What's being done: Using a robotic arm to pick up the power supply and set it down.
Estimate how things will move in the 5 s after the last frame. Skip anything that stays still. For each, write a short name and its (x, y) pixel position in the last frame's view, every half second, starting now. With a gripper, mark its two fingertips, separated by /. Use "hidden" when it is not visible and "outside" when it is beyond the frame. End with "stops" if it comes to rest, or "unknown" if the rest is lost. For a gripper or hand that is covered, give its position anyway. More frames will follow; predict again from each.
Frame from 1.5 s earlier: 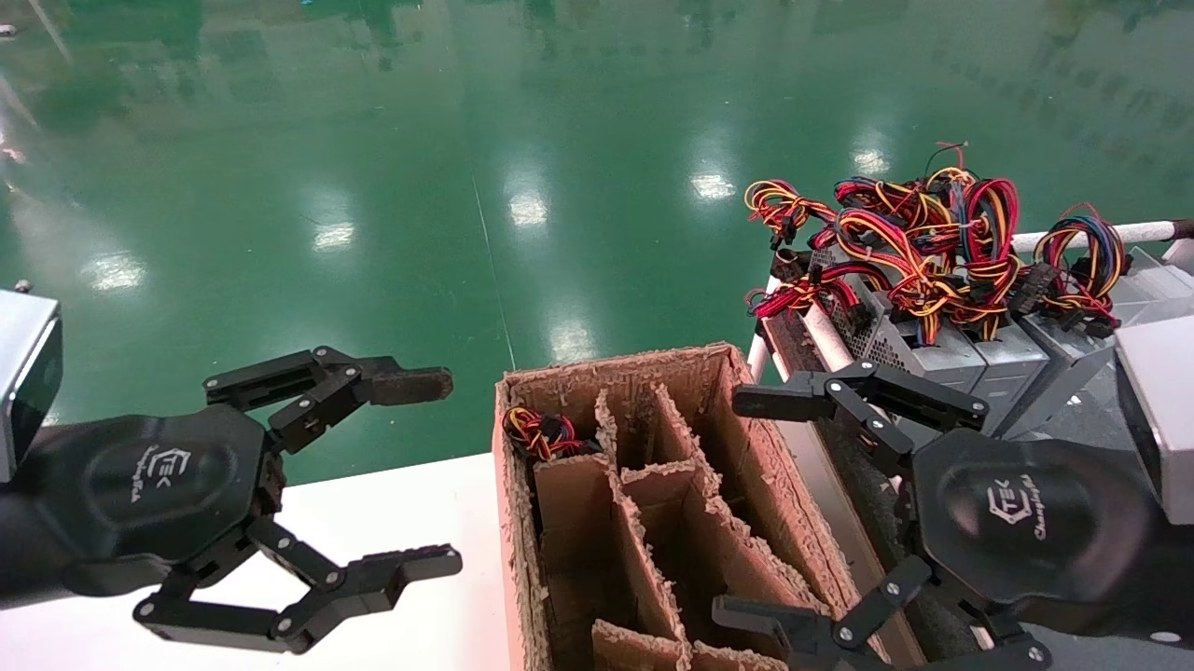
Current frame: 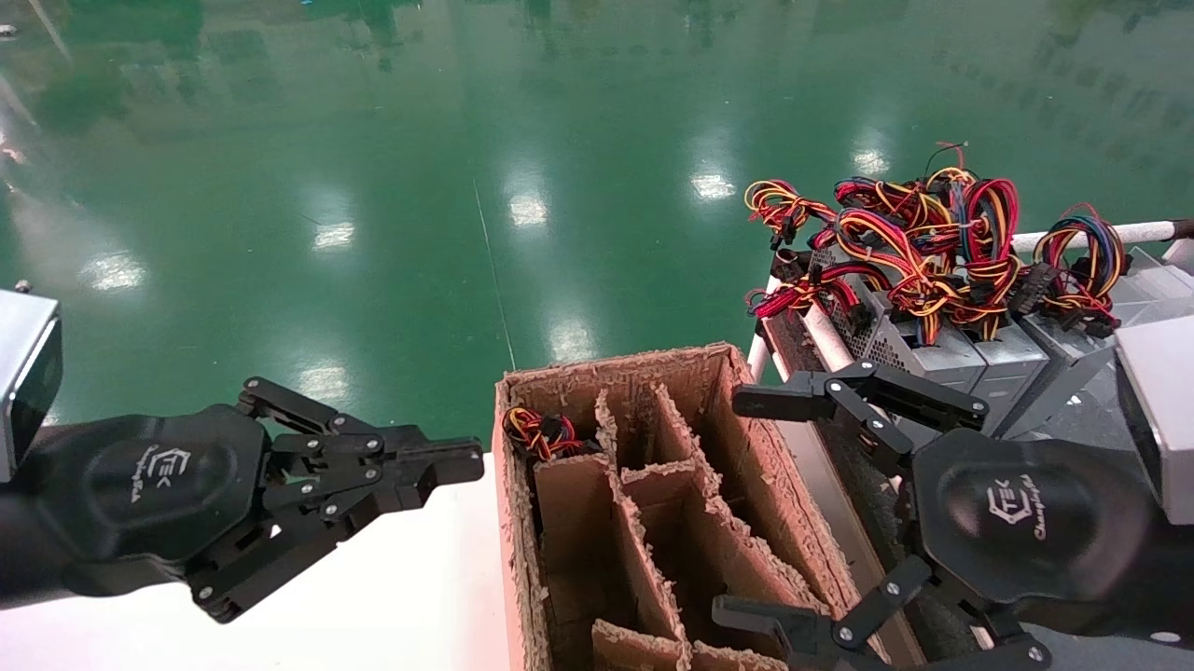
grey power supply with coloured cables: (565, 477) (565, 477) (565, 477) (565, 477) (565, 477) (565, 477) (565, 477) (565, 477) (565, 475) (567, 470) (571, 449)
robot's left gripper: (463, 398)/(462, 385) (462, 408)/(461, 376) (452, 446)/(450, 345) (432, 482)/(432, 321) (424, 492)/(425, 315) stops
robot's right gripper: (726, 612)/(733, 451) (726, 612)/(733, 451) (730, 596)/(739, 444) (686, 534)/(711, 431) (587, 488)/(619, 415) (537, 477)/(570, 409) (525, 472)/(556, 412) (525, 460)/(547, 421) (529, 447)/(537, 433) (535, 413)/(538, 408) (554, 358)/(557, 353)

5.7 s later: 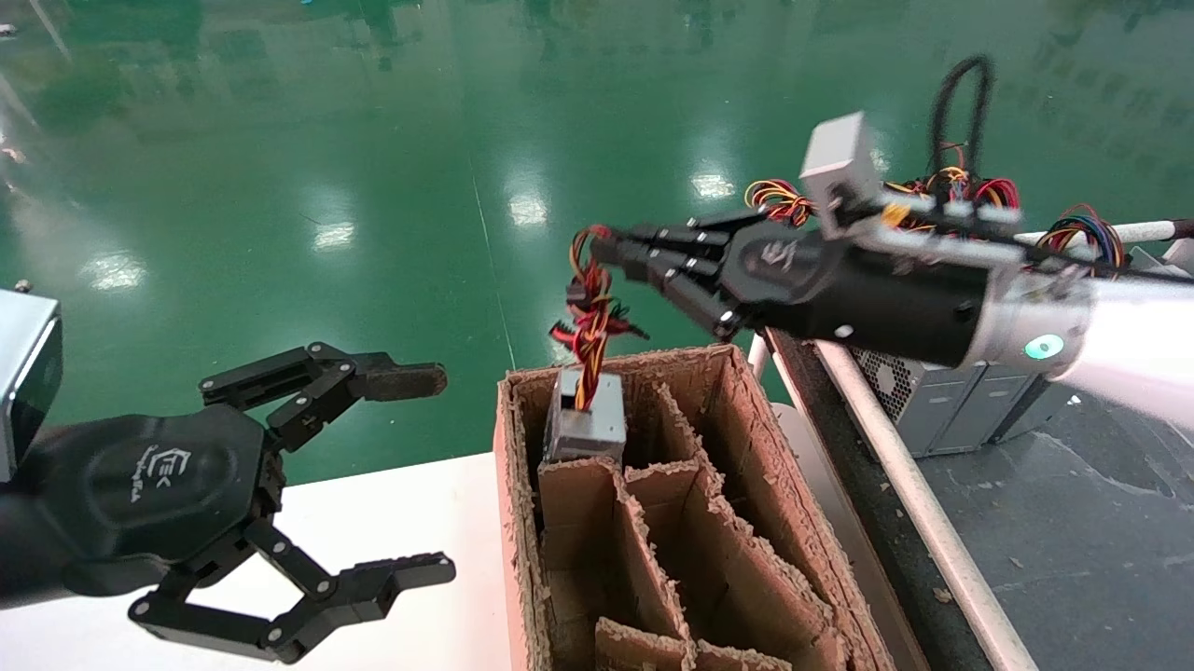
grey power supply with coloured cables: (586, 401) (660, 376) (733, 350) (858, 352) (991, 371) (1066, 410) (1058, 392) (1025, 390) (992, 388) (978, 400) (974, 408)
robot's right gripper: (599, 267)/(602, 261) (661, 155)/(665, 149) (796, 60)/(800, 53) (1002, 56)/(1006, 50) (1176, 100)/(1180, 94) outside outside (1148, 179)/(1153, 174) (1087, 184)/(1092, 180) (1070, 203)/(1076, 198) (1056, 194)/(1075, 174)

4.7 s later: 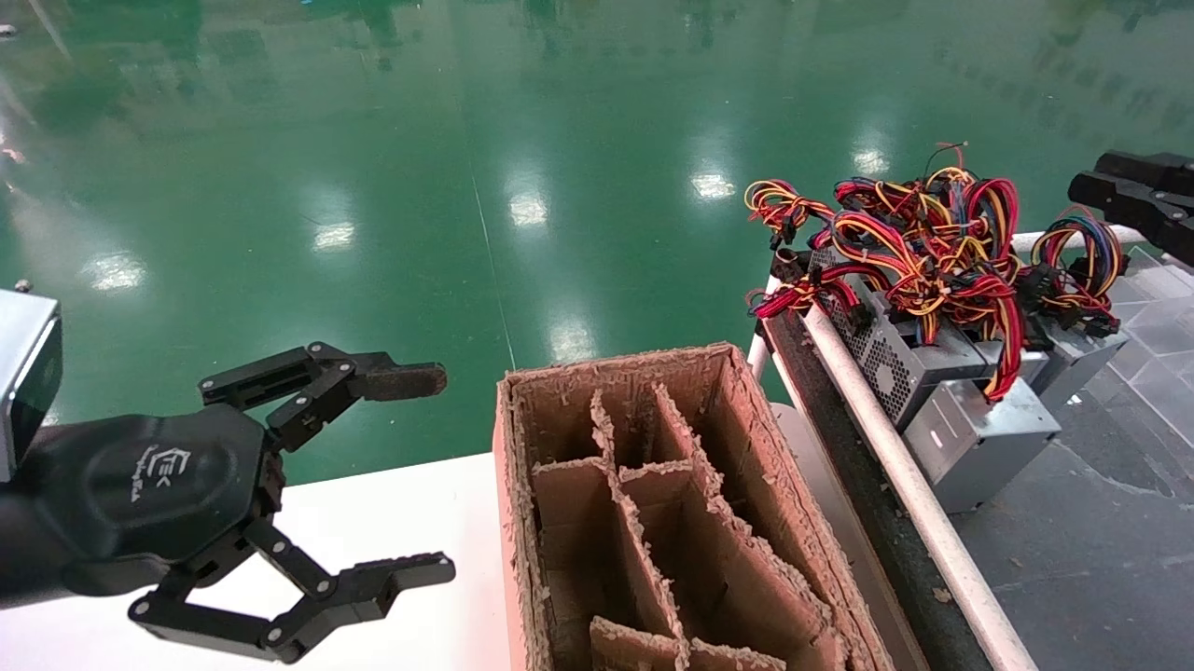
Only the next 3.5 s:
robot's right gripper: (1069, 200)/(1079, 191) (1027, 208)/(1054, 177) (940, 278)/(976, 213) (853, 374)/(882, 278) (767, 515)/(781, 383) (717, 639)/(722, 468) (721, 626)/(727, 460) (723, 619)/(730, 456)

